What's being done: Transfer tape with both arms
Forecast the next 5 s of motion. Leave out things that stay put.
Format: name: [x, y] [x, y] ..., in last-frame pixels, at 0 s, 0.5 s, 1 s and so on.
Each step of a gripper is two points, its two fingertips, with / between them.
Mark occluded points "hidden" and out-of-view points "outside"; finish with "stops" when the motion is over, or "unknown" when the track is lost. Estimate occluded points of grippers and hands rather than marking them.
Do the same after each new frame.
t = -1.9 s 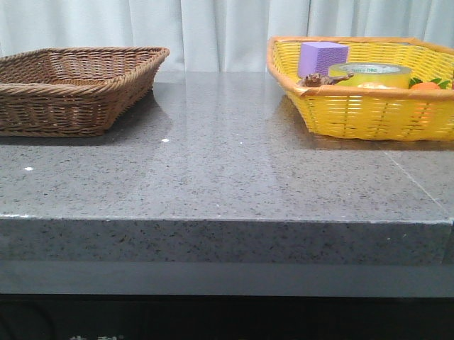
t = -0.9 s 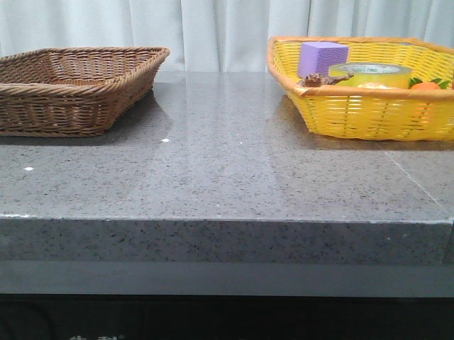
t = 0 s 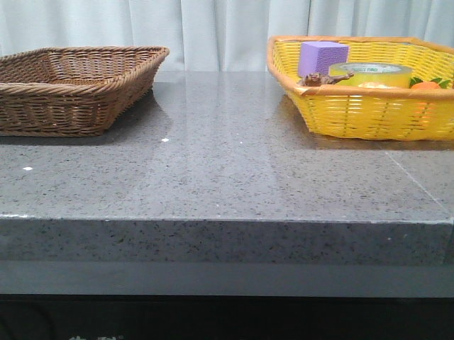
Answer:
yellow tape roll: [370, 81] [370, 81] [370, 81] [370, 81] [370, 81] [372, 81] [373, 81] [377, 59] [375, 9] [287, 0] [212, 94]
robot's right gripper: outside outside outside outside outside [396, 38]/[441, 44] [399, 67]/[419, 70] [401, 59]/[415, 61] outside outside [235, 68]/[252, 69]

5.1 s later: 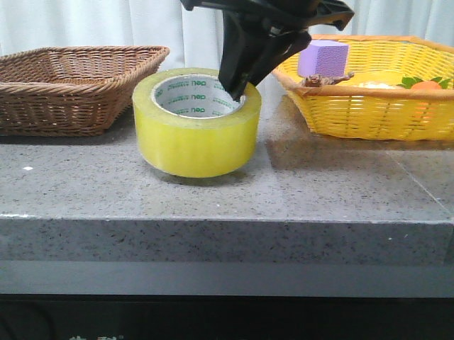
yellow tape roll: [196, 123] [194, 146] [194, 146] [194, 146] [194, 146] [194, 146] [194, 146] [194, 146] [202, 140] [186, 35] [80, 32]
robot's left gripper: outside outside outside outside outside outside outside/[23, 40] [125, 119]/[181, 106] [155, 132]/[176, 128] [158, 27]/[171, 24] [21, 4]/[33, 3]
robot's right gripper: [232, 78]/[249, 79] [220, 97]/[247, 98] outside outside outside stops

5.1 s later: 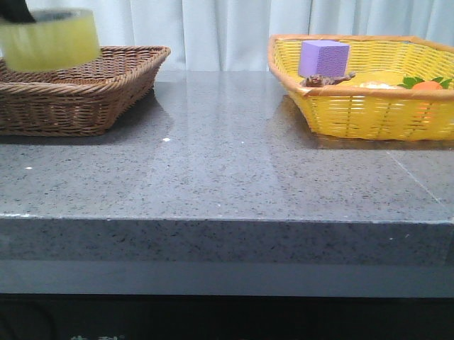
yellow tape roll: [49, 40] [56, 75] [54, 81] stops
robot's left gripper: [11, 26]/[23, 25] [13, 44]/[37, 41] outside outside stops

